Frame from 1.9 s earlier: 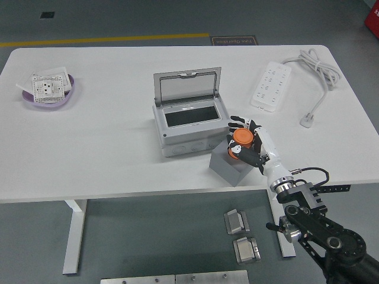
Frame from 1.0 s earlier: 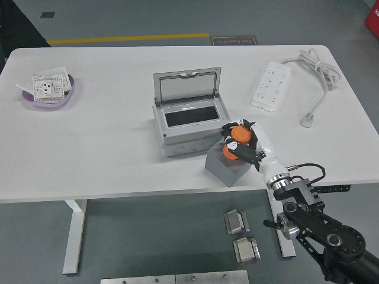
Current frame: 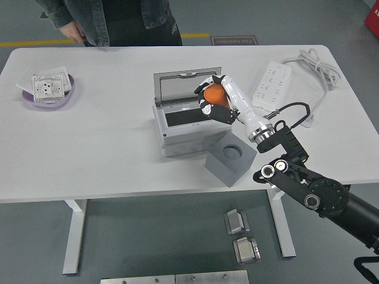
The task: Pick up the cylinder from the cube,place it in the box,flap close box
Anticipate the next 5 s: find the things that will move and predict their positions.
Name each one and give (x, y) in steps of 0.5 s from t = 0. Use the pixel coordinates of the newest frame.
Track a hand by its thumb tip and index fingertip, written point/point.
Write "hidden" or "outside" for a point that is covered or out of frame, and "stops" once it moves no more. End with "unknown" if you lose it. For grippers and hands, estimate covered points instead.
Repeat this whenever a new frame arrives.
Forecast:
orange cylinder: (218, 100) (201, 92) (194, 95) (193, 104) (191, 112) (187, 116) (183, 118) stops
white and black robot hand: (202, 102)/(195, 92) (186, 98)/(178, 87) (181, 104)/(173, 93) (179, 114)/(171, 104) (177, 121)/(166, 101) (179, 125)/(170, 95) (174, 97)/(163, 60) (167, 75)/(162, 37) (179, 86)/(178, 54) (169, 95)/(166, 62) (169, 97)/(165, 63)
human hand on the left: (84, 37)/(82, 43) (150, 49)/(148, 62) (175, 70)/(175, 84) (173, 80)/(175, 94) stops
human hand on the right: outside (192, 66)/(196, 82) (193, 69)/(196, 86) (194, 71)/(197, 90) (195, 71)/(198, 91) stops

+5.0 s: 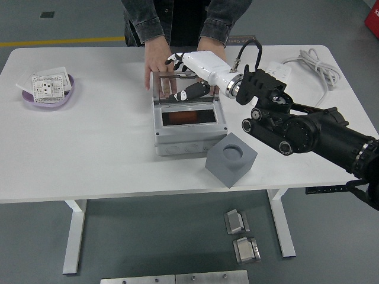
grey box with transparent flap: (189, 115) (189, 115) (189, 118) (189, 123) stops
white and black robot hand: (169, 97)/(165, 63) (185, 98)/(185, 67) (183, 108)/(181, 76) (179, 133)/(172, 100) (178, 140)/(167, 103) (192, 133)/(188, 92) (240, 102)/(253, 66) (285, 83)/(297, 63) (300, 76)/(312, 59) (308, 73)/(318, 59) (304, 73)/(312, 63)
human hand on the left: (174, 78)/(175, 94) (174, 78)/(175, 94) (174, 78)/(175, 95) (174, 79)/(175, 94) (177, 39)/(170, 51) outside outside outside outside outside outside
human hand on the right: (197, 70)/(198, 93) (196, 70)/(198, 93) (196, 70)/(198, 93) (197, 70)/(198, 92) (197, 69)/(198, 92) (159, 45)/(161, 52) outside outside outside outside outside

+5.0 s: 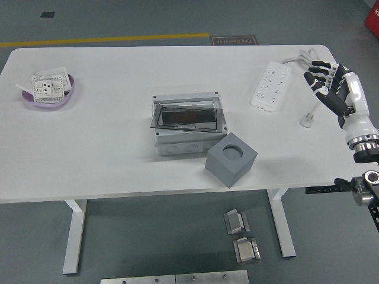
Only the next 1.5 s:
white and black robot hand: (304, 73)/(312, 63) (311, 68)/(315, 60) stops

